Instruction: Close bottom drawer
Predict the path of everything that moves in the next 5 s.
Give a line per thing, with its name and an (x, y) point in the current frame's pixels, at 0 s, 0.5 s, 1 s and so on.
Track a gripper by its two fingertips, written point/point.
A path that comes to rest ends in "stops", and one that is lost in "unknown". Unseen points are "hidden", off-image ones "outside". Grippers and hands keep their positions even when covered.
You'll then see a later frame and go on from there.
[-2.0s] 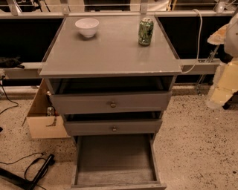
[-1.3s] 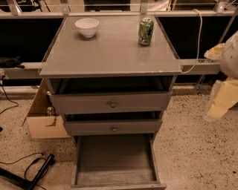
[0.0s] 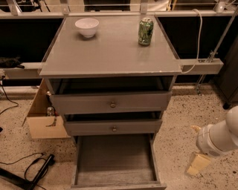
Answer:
robot gripper: (191, 127)/(188, 173) (186, 129)/(183, 175) (175, 135)/(170, 178) (161, 152)/(157, 175) (154, 166)/(152, 177) (151, 177)/(151, 182) (149, 182)/(149, 184) (147, 189)/(148, 189) outside outside outside

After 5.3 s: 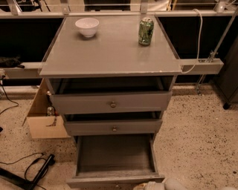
grey wooden bottom drawer: (116, 158) (116, 155) (116, 151) (115, 149) (115, 147) (115, 145) (115, 143) (115, 142) (115, 142) (115, 141) (115, 140)
robot gripper: (133, 189)/(133, 189) (134, 180)/(134, 182) (134, 171)/(134, 173) (134, 170)/(135, 172) (134, 166)/(135, 168) (135, 161)/(135, 163) (135, 157)/(135, 159) (135, 154)/(135, 156) (135, 154)/(135, 156) (137, 151)/(134, 160) (139, 148)/(133, 163)

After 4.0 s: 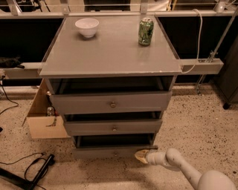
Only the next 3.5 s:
robot gripper: (135, 154)/(135, 156) (137, 151)/(134, 160) (139, 148)/(133, 163) (139, 146)/(132, 163) (136, 145)/(132, 155) (132, 144)/(131, 148) (133, 145)/(134, 147) (137, 148)/(138, 150)

